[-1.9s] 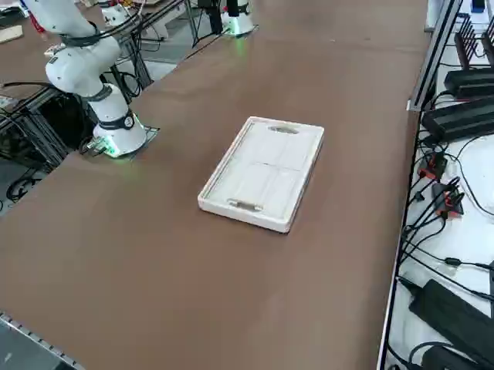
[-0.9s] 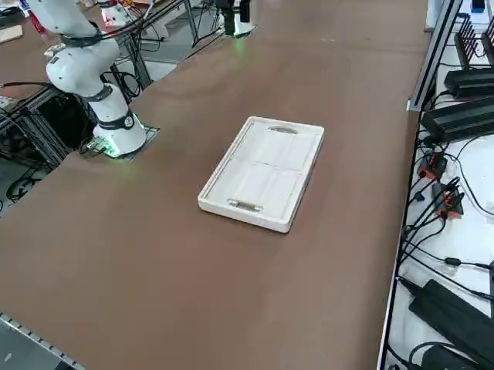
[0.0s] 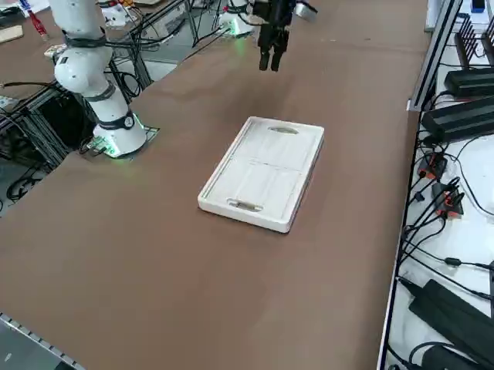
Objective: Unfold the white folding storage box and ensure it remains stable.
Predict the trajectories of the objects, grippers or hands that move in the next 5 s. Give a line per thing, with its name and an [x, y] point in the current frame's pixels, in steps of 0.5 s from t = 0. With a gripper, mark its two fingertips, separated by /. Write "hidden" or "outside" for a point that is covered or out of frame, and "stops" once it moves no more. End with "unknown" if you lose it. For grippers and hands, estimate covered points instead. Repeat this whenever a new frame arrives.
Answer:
gripper: [262, 70]/[274, 71] [267, 93]/[277, 96] [279, 106]/[286, 109] [282, 118]/[288, 122] [283, 120]/[287, 125] [283, 121]/[287, 126] [283, 123]/[286, 127] stops

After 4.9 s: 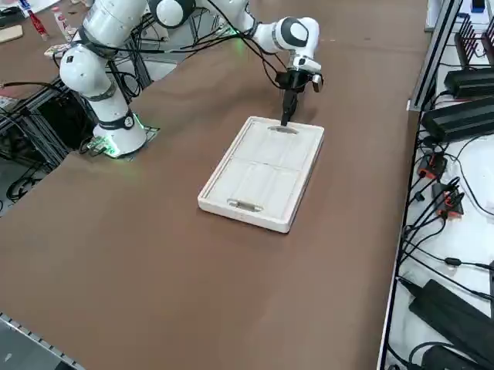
white folding storage box: [262, 173] [262, 173] [262, 171] [262, 169] [262, 168] [262, 166] [262, 164] [262, 161] [262, 159] [262, 156] [261, 154]
gripper: [284, 126]/[286, 128] [284, 126]/[285, 128] [284, 123]/[286, 125] [284, 120]/[286, 121] [284, 115]/[286, 117] [284, 111]/[286, 114] [285, 105]/[287, 109] [286, 101]/[287, 104] [286, 96]/[288, 99] [286, 92]/[288, 96] [285, 83]/[286, 88]

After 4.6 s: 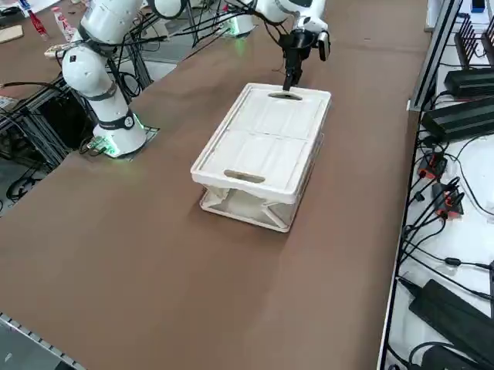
gripper: [286, 91]/[287, 95] [285, 82]/[286, 86] [285, 80]/[287, 85] [287, 79]/[288, 83] [287, 78]/[288, 83] [286, 78]/[287, 83] [284, 77]/[286, 82] [284, 76]/[286, 82] [285, 57]/[287, 64] [284, 54]/[287, 64] [280, 40]/[281, 47]

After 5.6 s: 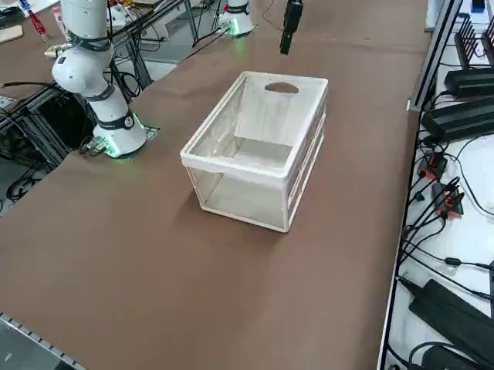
gripper: [284, 55]/[283, 50] [289, 83]/[289, 74] [285, 109]/[288, 99] [280, 116]/[280, 114] [278, 117]/[278, 117] [277, 117]/[278, 116] [280, 119]/[280, 119] [283, 121]/[283, 120] [286, 116]/[286, 115] [286, 115]/[286, 114] [279, 123]/[279, 123]

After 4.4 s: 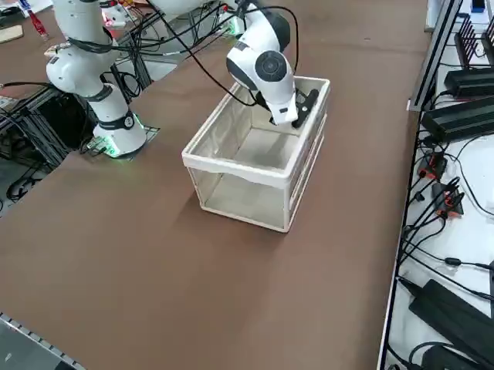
gripper: [286, 115]/[286, 115] [282, 121]/[282, 120] [265, 136]/[265, 135] [252, 156]/[252, 156] [238, 178]/[238, 177] [230, 192]/[230, 192] [232, 188]/[232, 188] [248, 148]/[248, 148] [253, 112]/[253, 112] [254, 78]/[258, 67] [251, 45]/[261, 29]

